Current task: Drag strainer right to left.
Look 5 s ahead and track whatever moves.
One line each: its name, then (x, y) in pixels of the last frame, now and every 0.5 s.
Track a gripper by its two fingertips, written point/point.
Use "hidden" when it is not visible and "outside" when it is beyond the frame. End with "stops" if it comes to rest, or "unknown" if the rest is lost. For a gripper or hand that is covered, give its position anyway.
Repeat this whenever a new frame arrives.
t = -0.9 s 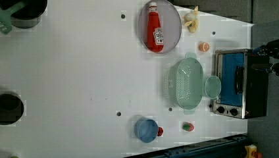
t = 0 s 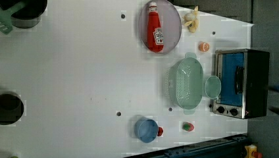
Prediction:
green oval strainer: (186, 83) (186, 83) (186, 83) (184, 83) (179, 83) (172, 84) (164, 85) (154, 87) (145, 87) (136, 85) (125, 86)
black robot gripper: (268, 88)/(268, 108) (218, 83)/(222, 101) (184, 78)/(189, 95) (175, 77)/(178, 95) (170, 76)/(172, 95) (164, 75)/(165, 96) (154, 74)/(155, 96) (142, 75)/(143, 99) (130, 75)/(132, 99) (120, 73)/(121, 96) (109, 77)/(110, 100)

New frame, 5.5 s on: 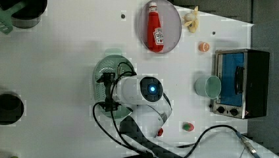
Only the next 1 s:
black robot gripper: (97, 81)/(98, 104) (130, 76)/(138, 99) (218, 58)/(220, 85)

